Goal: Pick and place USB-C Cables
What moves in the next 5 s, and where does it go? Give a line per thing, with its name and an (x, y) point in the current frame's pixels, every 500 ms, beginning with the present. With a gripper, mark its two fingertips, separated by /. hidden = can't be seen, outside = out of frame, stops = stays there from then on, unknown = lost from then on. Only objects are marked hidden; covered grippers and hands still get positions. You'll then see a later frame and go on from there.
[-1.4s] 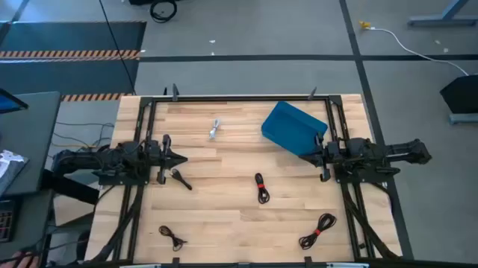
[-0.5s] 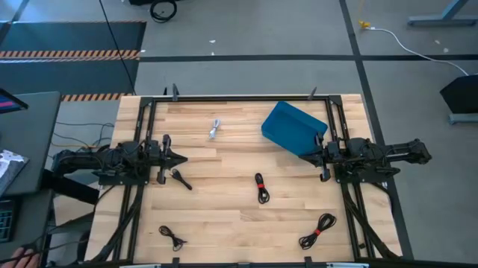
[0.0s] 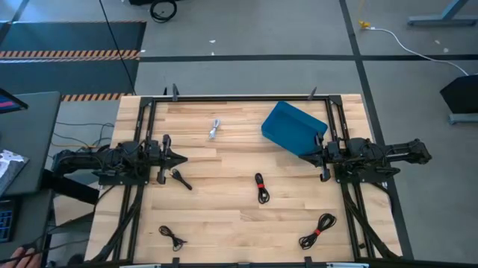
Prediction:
robot's left gripper: (187, 159)/(187, 160) (187, 159)/(187, 160) (187, 159)/(187, 160) (187, 159)/(187, 160) (187, 159)/(187, 160) (187, 159)/(187, 160) (187, 158)/(187, 159) (182, 153)/(182, 154) (176, 147)/(176, 148) (187, 125)/(190, 137) (203, 127)/(206, 139)
robot's right gripper: (298, 156)/(298, 156) (298, 156)/(298, 156) (298, 156)/(298, 156) (298, 156)/(298, 156) (298, 156)/(298, 156) (298, 156)/(298, 156) (298, 156)/(298, 156) (304, 150)/(304, 149) (317, 139)/(316, 139) (297, 137)/(296, 132) (280, 163)/(281, 157)

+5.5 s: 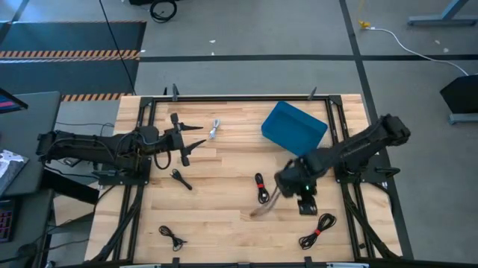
large black cable bundle with red tie: (317, 232) (317, 232) (317, 232) hidden hidden hidden hidden (296, 188) (291, 147) (292, 137) (293, 137)
robot's right gripper: (306, 213)/(306, 208) (325, 237)/(322, 231) (321, 236)/(317, 226) (319, 237)/(315, 225) (321, 240)/(316, 228) (318, 235)/(315, 225) (309, 221)/(309, 218) (292, 184)/(292, 181) (289, 146)/(290, 143) (287, 136)/(289, 134) (291, 138)/(293, 136)

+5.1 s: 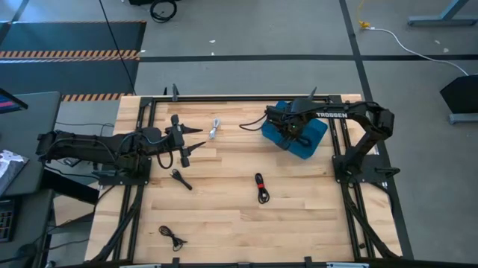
small black cable bundle with red tie: (261, 188) (261, 188) (261, 188) (261, 188) (261, 188) (261, 188) (263, 188) (276, 162) (294, 137) (299, 131) (298, 132)
robot's right gripper: (290, 139)/(293, 134) (281, 141)/(287, 134) (263, 170)/(268, 163) (248, 191)/(254, 185) (258, 186)/(266, 180) (257, 191)/(264, 185) (260, 189)/(262, 187) (272, 161)/(273, 159) (295, 133)/(296, 131) (297, 129)/(298, 127) (296, 131)/(299, 126)

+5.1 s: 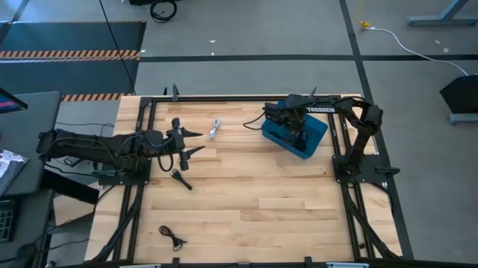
robot's left gripper: (203, 135)/(205, 146) (203, 135)/(205, 147) (196, 130)/(201, 140) (197, 155)/(198, 165) (180, 165)/(179, 176) (185, 171)/(182, 181) (187, 175)/(183, 185) (187, 176)/(184, 186) (186, 177)/(184, 187) (186, 181)/(185, 185) (201, 173)/(201, 175)
robot's right gripper: (296, 132)/(300, 125) (279, 128)/(284, 118) (255, 138)/(260, 128) (253, 154)/(255, 143) (253, 160)/(254, 149) (253, 163)/(253, 152) (256, 172)/(256, 161) (258, 174)/(258, 162) (258, 174)/(258, 163) (258, 174)/(258, 163) (263, 166)/(265, 155)

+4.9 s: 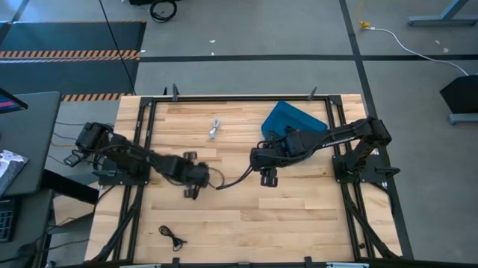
thin short black cable bundle: hidden (226, 162) (241, 153) (247, 153) (248, 153) hidden hidden hidden (297, 127) hidden hidden
robot's left gripper: (198, 175)/(198, 177) (225, 159)/(225, 160) (243, 151)/(243, 153) (245, 153)/(245, 155) (246, 154)/(246, 156) (238, 138)/(239, 148) (233, 149)/(233, 160) (233, 154)/(233, 164) (231, 155)/(231, 165) (218, 133)/(222, 141) (207, 126)/(213, 131)
robot's right gripper: (261, 168)/(262, 157) (269, 162)/(271, 152) (251, 157)/(253, 146) (243, 159)/(245, 148) (244, 151)/(245, 149) (258, 143)/(259, 142) (295, 124)/(295, 123) (306, 124)/(307, 123) (297, 125)/(301, 117) (283, 128)/(287, 119) (263, 147)/(265, 136)

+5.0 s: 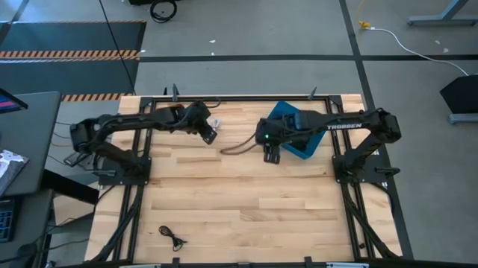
white cable bundle: (214, 130) (214, 130) (215, 130) (217, 130) (221, 133) (238, 141) (249, 154) (250, 158) (252, 157) (261, 152) hidden
robot's left gripper: (207, 126)/(213, 131) (206, 131)/(212, 136) (209, 130)/(214, 135) (211, 131)/(216, 137) (214, 135)/(215, 137) (234, 142)/(235, 144) (242, 154)/(242, 156) (244, 162)/(244, 164) (244, 155)/(244, 159) (237, 150)/(236, 158) (232, 163)/(231, 172)
robot's right gripper: (263, 147)/(265, 136) (261, 163)/(262, 150) (261, 165)/(262, 153) (261, 165)/(262, 153) (261, 165)/(262, 153) (256, 163)/(255, 150) (257, 162)/(254, 150) (253, 158)/(251, 149) (254, 156)/(253, 155) (273, 141)/(272, 139) (290, 127)/(291, 125)

